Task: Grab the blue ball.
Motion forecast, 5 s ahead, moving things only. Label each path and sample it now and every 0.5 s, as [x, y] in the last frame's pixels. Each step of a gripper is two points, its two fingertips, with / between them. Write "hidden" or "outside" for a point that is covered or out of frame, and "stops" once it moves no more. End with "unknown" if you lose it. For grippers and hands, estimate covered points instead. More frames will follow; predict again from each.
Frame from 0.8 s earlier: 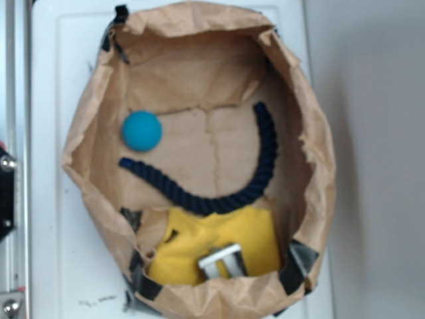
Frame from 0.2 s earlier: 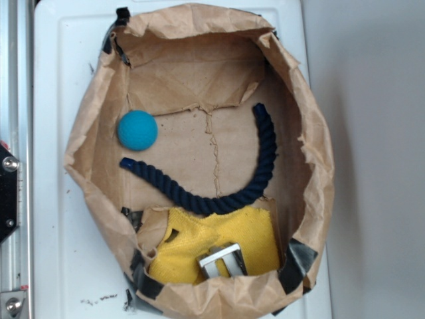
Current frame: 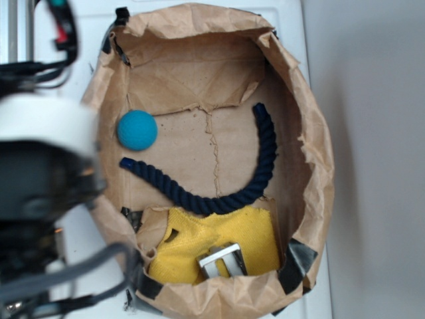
black robot gripper: outside [145, 141]/[135, 90] [142, 139]/[137, 90] [138, 140]/[140, 93] [132, 144]/[138, 96] [126, 148]/[135, 99] [120, 152]/[133, 102] [135, 157]/[143, 106] [146, 163]/[148, 111] [151, 158]/[152, 116] [151, 150]/[153, 116]

